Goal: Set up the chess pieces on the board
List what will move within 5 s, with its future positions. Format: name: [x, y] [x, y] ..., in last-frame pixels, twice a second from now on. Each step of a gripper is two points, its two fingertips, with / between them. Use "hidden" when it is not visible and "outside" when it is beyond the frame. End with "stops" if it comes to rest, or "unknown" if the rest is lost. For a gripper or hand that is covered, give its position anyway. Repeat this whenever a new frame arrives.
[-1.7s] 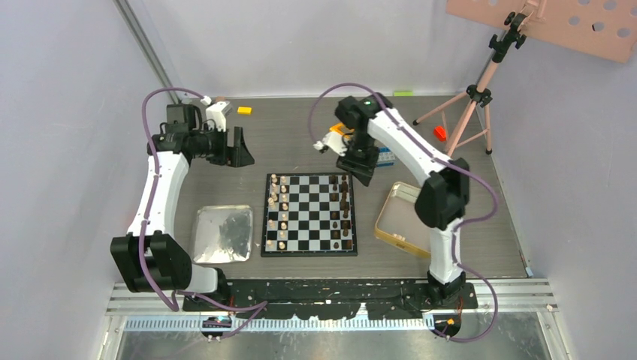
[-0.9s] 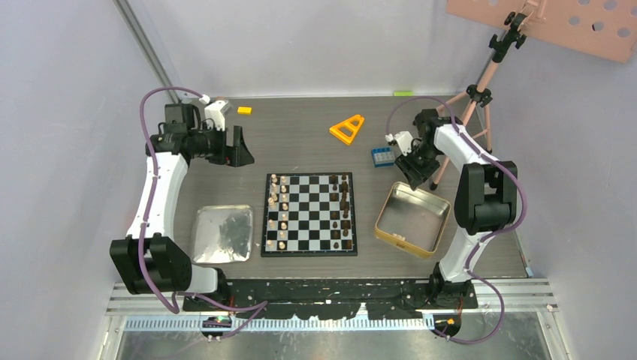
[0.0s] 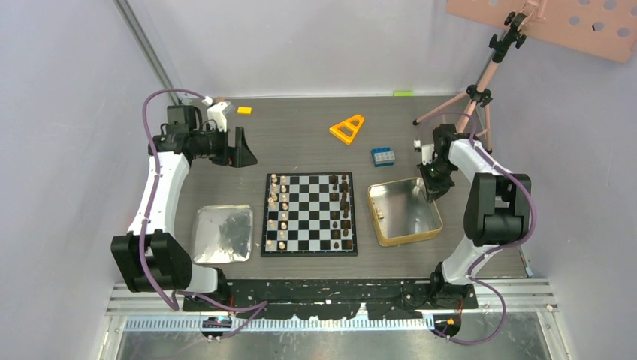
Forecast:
robot's left gripper: [237, 156]/[256, 160] [239, 159]/[258, 162] [238, 154]/[257, 158] [238, 155]/[256, 159] [239, 155]/[257, 159] [240, 154]/[258, 157] [240, 154]/[259, 157] [240, 155]/[259, 158] [263, 156]/[280, 161] [335, 151]/[342, 147] [350, 148]/[351, 139]
robot's right gripper: [430, 201]/[431, 201] [425, 200]/[441, 195] [413, 190]/[421, 177] [422, 193]/[424, 189] [421, 189]/[429, 181] [379, 203]/[386, 193] [374, 211]/[380, 201] [378, 209]/[382, 200] [381, 196]/[386, 186] [354, 157]/[360, 148] [347, 160]/[352, 152]

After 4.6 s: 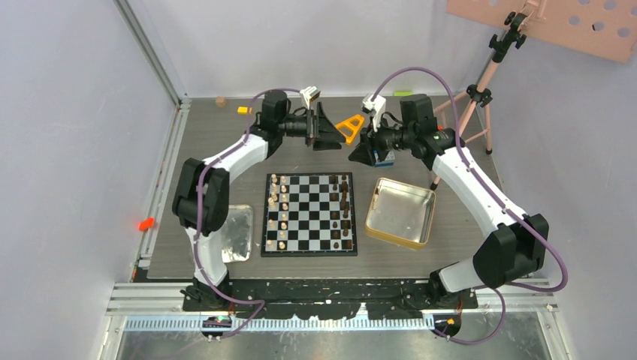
light wooden chess piece: hidden hidden hidden hidden hidden hidden [333, 167] [321, 182] [324, 199] [322, 204] hidden
robot's left gripper: [341, 146]/[346, 139] [350, 151]/[351, 142] [351, 155]/[353, 147] [354, 157]/[356, 149] [355, 158]/[357, 153] [356, 160]/[356, 158] [334, 153]/[335, 153] [318, 194]/[320, 197] [326, 203]/[327, 207] stops
robot's right gripper: [350, 157]/[356, 149] [347, 159]/[353, 151] [348, 157]/[354, 149] [347, 160]/[353, 151] [347, 159]/[353, 150] [348, 160]/[354, 151] [353, 160]/[364, 145] [364, 172]/[376, 158] [367, 177]/[379, 164] stops

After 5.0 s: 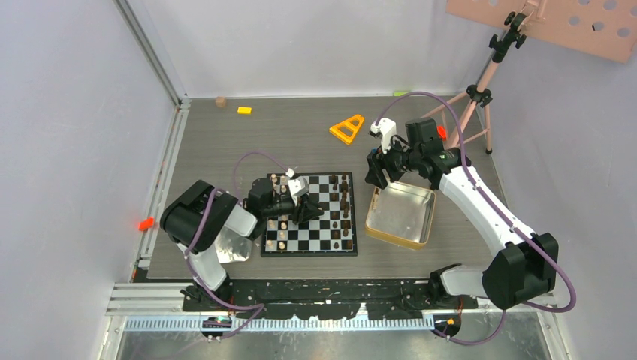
robot's left gripper: [322, 205]/[324, 211] [321, 205]/[324, 212] [322, 205]/[324, 210] [322, 205]/[323, 210] [322, 206]/[322, 208] [293, 188]/[293, 190] [281, 225]/[281, 227] [269, 224]/[269, 227] [267, 228]/[267, 230] [269, 228]/[269, 231] [272, 228]/[272, 230]

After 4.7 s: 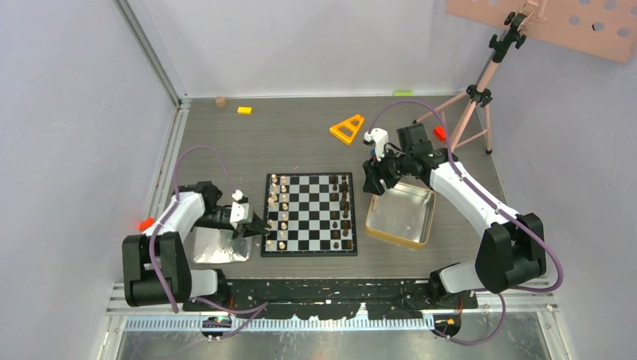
robot's left gripper: [271, 228]/[271, 231] [273, 228]/[273, 230] [274, 229]/[274, 232] [274, 229]/[274, 232] [274, 228]/[273, 233] [273, 228]/[273, 233] [262, 190]/[267, 218] [255, 172]/[269, 193] [250, 164]/[267, 183] stops
robot's right gripper: [365, 189]/[376, 177] [365, 189]/[376, 178] [365, 189]/[376, 178] [365, 189]/[376, 178] [365, 189]/[376, 178] [365, 189]/[376, 178] [373, 189]/[385, 178] [382, 210]/[393, 203] [376, 204]/[387, 199] stops

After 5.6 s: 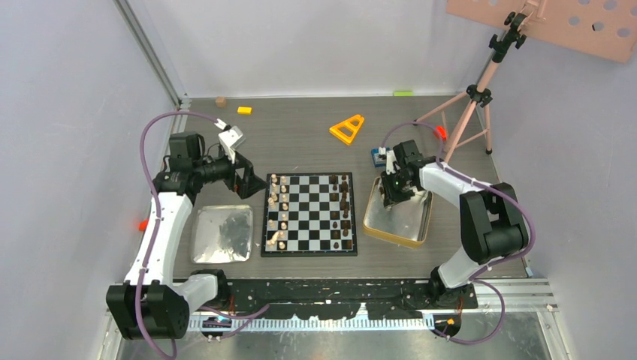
dark wooden chess piece: [381, 190] [375, 185] [358, 179] [352, 174] [351, 173] [349, 173] [338, 170] hidden hidden hidden [344, 197]
light wooden chess piece: [383, 197] [380, 191] [363, 184] [357, 179] [356, 178] [358, 179] [365, 185] [371, 184] [376, 184] stops
robot's left gripper: [252, 164]/[268, 183] [280, 172]/[291, 190] [328, 162]/[337, 164] [346, 169]/[353, 167] [351, 169]/[355, 168] [354, 168]/[355, 167] [334, 164]/[336, 164] [331, 180]/[333, 182] [334, 198]/[336, 200] stops
robot's right gripper: [387, 205]/[390, 204] [386, 202]/[388, 200] [367, 193]/[369, 190] [361, 188]/[363, 185] [361, 187]/[363, 184] [361, 187]/[363, 184] [370, 194]/[373, 191] [378, 192]/[380, 190] stops

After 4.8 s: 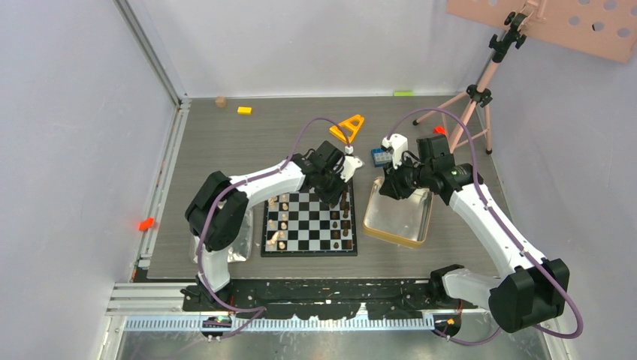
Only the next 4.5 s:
light wooden chess piece: [377, 184] [377, 184] [377, 184] [377, 184] [377, 184] [369, 180] [361, 176] [357, 175] [356, 175] [351, 174]
robot's left gripper: [335, 201]/[337, 203] [337, 200]/[339, 202] [337, 201]/[339, 203] [336, 202]/[338, 205] [335, 201]/[339, 206] [325, 178]/[336, 192] [343, 169]/[355, 174] [353, 175]/[362, 173] [358, 171]/[361, 170] [345, 165]/[346, 163]
robot's right gripper: [382, 191]/[385, 188] [382, 191]/[385, 188] [382, 191]/[385, 189] [382, 191]/[385, 189] [382, 191]/[385, 189] [380, 194]/[382, 192] [364, 184]/[366, 181] [361, 181]/[363, 178] [361, 181]/[363, 178] [357, 176]/[366, 167]

